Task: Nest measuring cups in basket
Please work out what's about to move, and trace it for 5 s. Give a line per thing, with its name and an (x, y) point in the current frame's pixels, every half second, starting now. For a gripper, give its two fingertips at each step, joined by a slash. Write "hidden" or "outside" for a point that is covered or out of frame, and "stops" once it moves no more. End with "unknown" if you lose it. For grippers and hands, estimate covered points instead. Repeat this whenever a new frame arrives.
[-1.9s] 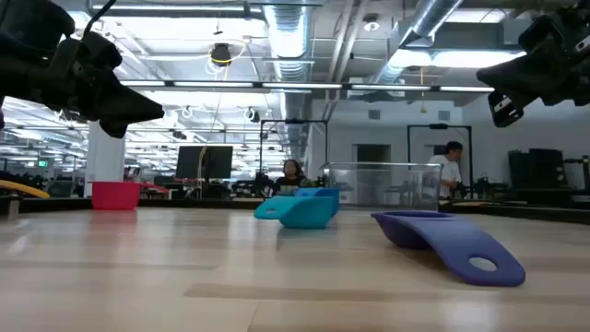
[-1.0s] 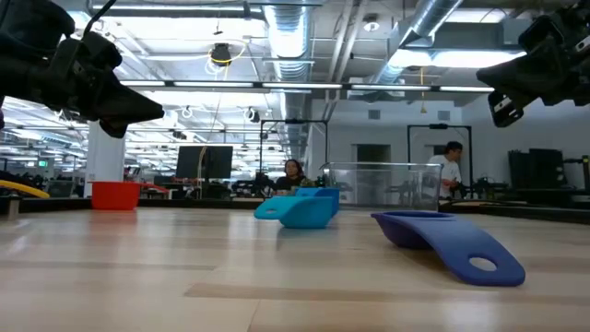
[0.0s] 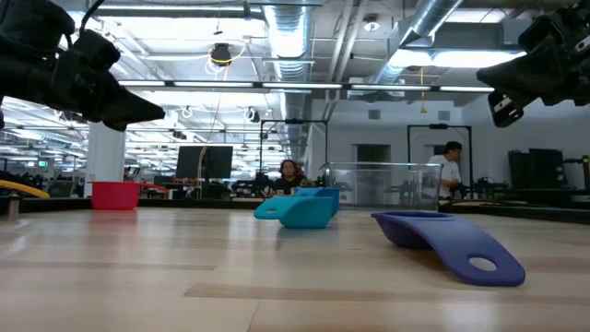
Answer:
red measuring cup: (118, 195) (118, 195) (118, 195) (118, 195) (118, 195) (118, 195) (118, 195) (118, 195) (112, 194) (190, 144) (285, 97)
robot's left gripper: (164, 117)/(162, 115) (169, 94)/(170, 87) (129, 65)/(129, 60) outside (172, 74)/(172, 74) (149, 137)/(149, 137) (124, 164)/(126, 164) (103, 178)/(108, 180) (99, 198)/(99, 201) (180, 170)/(180, 170) (295, 44)/(295, 44)
robot's right gripper: (483, 76)/(480, 78) (483, 25)/(480, 29) (474, 18)/(472, 22) (466, 33)/(466, 36) (470, 25)/(469, 29) outside outside (354, 10)/(354, 12) (354, 9)/(354, 11) outside outside

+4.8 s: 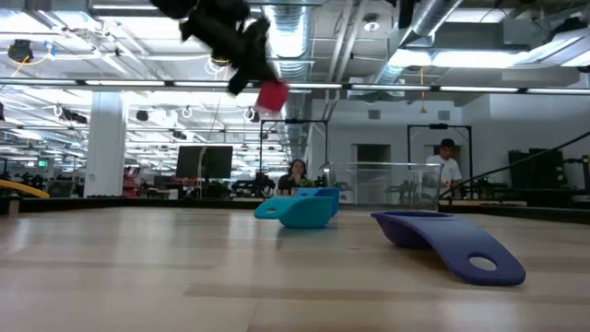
red measuring cup: (272, 95) (304, 101) (336, 106) (363, 120) (366, 146) (359, 156) (358, 161) (357, 167) (357, 191) (357, 197) (356, 197)
robot's left gripper: (282, 85)/(282, 85) (311, 39)/(311, 39) (339, 92)/(339, 92) (370, 134)/(370, 134) (364, 157)/(364, 157) (355, 165)/(355, 165) (354, 164)/(353, 166) (354, 164)/(353, 166) (357, 163)/(355, 166) (331, 129)/(331, 131) (251, 152)/(251, 152)
robot's right gripper: outside outside outside (446, 9)/(448, 9) (437, 5)/(439, 7) (438, 3)/(440, 4) outside stops

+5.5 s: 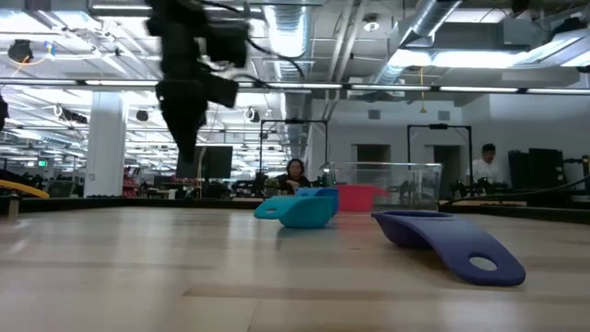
blue measuring cup: (318, 200) (318, 200) (318, 200) (318, 200) (318, 200) (318, 200) (316, 200) (301, 191) (310, 163) (340, 128) (345, 136)
robot's left gripper: (190, 164)/(189, 163) (260, 116)/(263, 115) (281, 80)/(283, 80) (289, 124)/(286, 131) (300, 159)/(294, 167) (300, 170)/(289, 178) (301, 191)/(288, 199) (304, 200)/(302, 201) (328, 135)/(328, 135) (353, 115)/(353, 115) (377, 129)/(377, 129)

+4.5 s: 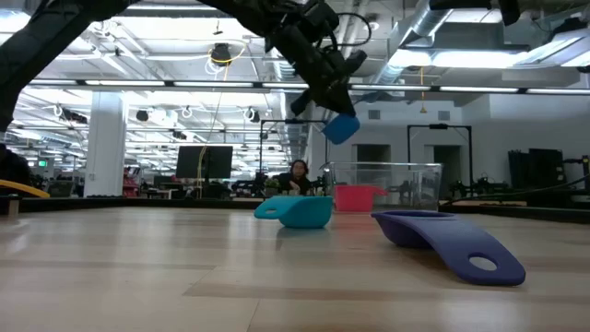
blue measuring cup: (340, 128) (345, 136) (350, 145) (354, 152) (353, 155) (351, 158) (354, 176) (357, 193) stops
robot's left gripper: (353, 115)/(353, 115) (377, 129)/(377, 129) (369, 142)/(369, 142) (366, 143)/(366, 143) (367, 149)/(367, 149) (365, 150)/(366, 150) (365, 151)/(371, 150) (366, 150)/(374, 148) (378, 121)/(384, 118) (272, 116)/(272, 115) (196, 97)/(194, 96)
robot's right gripper: (430, 1)/(431, 3) (430, 2)/(431, 4) (430, 2)/(432, 4) (430, 2)/(432, 4) (430, 1)/(431, 4) (430, 1)/(431, 3) outside/(430, 2) outside/(429, 2) (430, 4)/(430, 6) (429, 5)/(430, 7) (464, 56)/(465, 59)

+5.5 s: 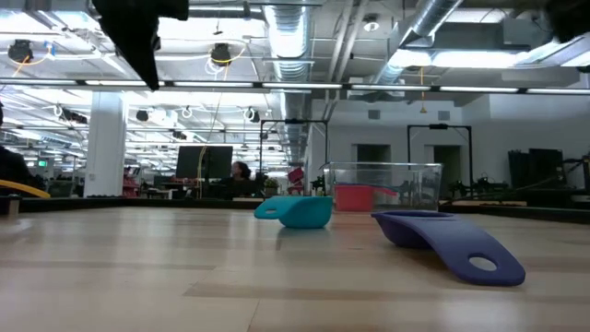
lime green measuring cup: hidden hidden hidden hidden hidden hidden (586, 215) (501, 210) (431, 206) stops
robot's left gripper: (156, 89)/(156, 88) (162, 82)/(161, 80) (172, 75)/(171, 72) (164, 79)/(163, 77) (165, 79)/(164, 77) (166, 78)/(165, 77) (166, 78)/(165, 77) (167, 78)/(166, 77) (160, 80)/(159, 78) outside outside
robot's right gripper: outside outside outside outside outside outside outside (454, 210)/(455, 210) (368, 130)/(368, 131) outside (374, 3)/(375, 5)

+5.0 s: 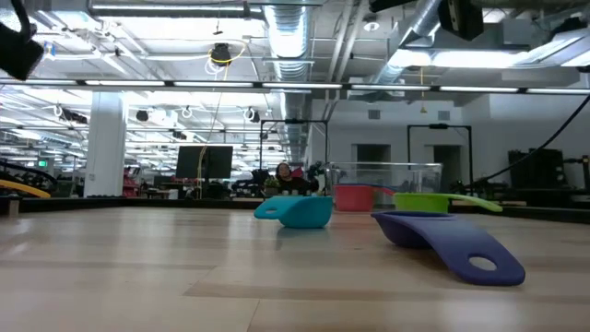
yellow measuring cup: (15, 188) (31, 194) (62, 199) (116, 199) (170, 200) (242, 200) (264, 201) (268, 201) (289, 200) stops
robot's left gripper: outside outside (148, 189)/(148, 189) (257, 150)/(257, 150) (112, 179)/(112, 179) (172, 194)/(172, 194) (203, 193)/(203, 193) (231, 187)/(231, 187) (276, 183)/(276, 183) (191, 155)/(191, 155) (110, 107)/(110, 107)
robot's right gripper: (374, 3)/(375, 5) outside outside outside outside outside outside outside outside (367, 4)/(368, 6) (317, 60)/(317, 62)

